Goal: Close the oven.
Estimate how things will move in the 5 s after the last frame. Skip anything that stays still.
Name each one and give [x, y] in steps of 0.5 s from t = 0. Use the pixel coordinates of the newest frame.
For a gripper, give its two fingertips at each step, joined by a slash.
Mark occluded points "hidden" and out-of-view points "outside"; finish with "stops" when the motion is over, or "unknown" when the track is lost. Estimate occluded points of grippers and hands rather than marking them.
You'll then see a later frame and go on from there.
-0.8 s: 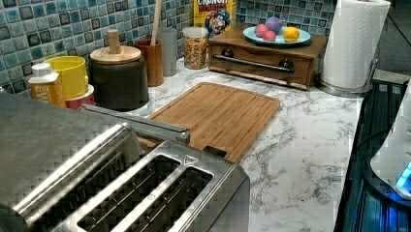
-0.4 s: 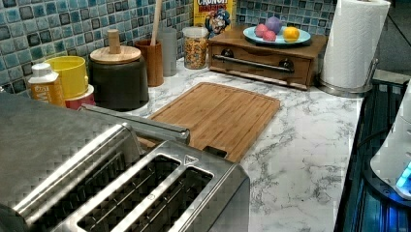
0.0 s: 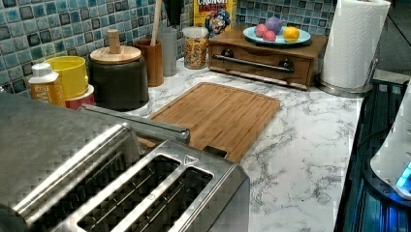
black robot gripper: [175, 26]/[172, 21] [169, 62]/[170, 52] [157, 84]/[162, 71] [141, 86]/[148, 72] [141, 89]/[148, 76] [141, 96]/[147, 82] [137, 110]/[144, 97] [136, 125]/[142, 112] [140, 126]/[146, 113] [141, 125]/[147, 114] [139, 108]/[144, 101]

